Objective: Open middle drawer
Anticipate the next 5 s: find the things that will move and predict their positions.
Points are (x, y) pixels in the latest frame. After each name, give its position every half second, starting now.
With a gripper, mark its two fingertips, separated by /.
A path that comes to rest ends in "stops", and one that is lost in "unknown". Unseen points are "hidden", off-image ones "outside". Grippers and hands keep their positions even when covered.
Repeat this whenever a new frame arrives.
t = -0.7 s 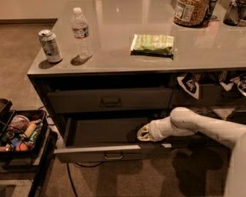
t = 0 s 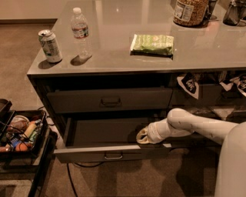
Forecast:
gray drawer with metal handle: (112, 139) (112, 141) (112, 143) (112, 143) (112, 143) (112, 143) (112, 143) (112, 143) (112, 145) (112, 148) (113, 151)
robot gripper: (137, 137)/(138, 142) (139, 140)/(140, 145) (141, 144)/(142, 149) (140, 143)/(142, 148) (140, 141)/(141, 146) (144, 138)/(145, 143) (145, 138)/(146, 142) (145, 140)/(146, 144) (145, 144)/(147, 149) (146, 151)/(148, 155) (147, 156)/(149, 160)

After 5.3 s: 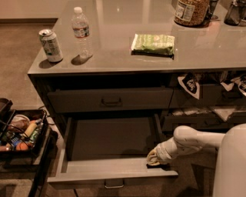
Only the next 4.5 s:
robot gripper: (147, 160)/(150, 164) (148, 165)/(150, 169) (148, 167)/(151, 171) (148, 167)/(151, 171) (148, 167)/(150, 171) (145, 158)/(146, 162) (146, 152)/(148, 156) (151, 149)/(152, 153) (159, 147)/(160, 150) (165, 145)/(166, 149)

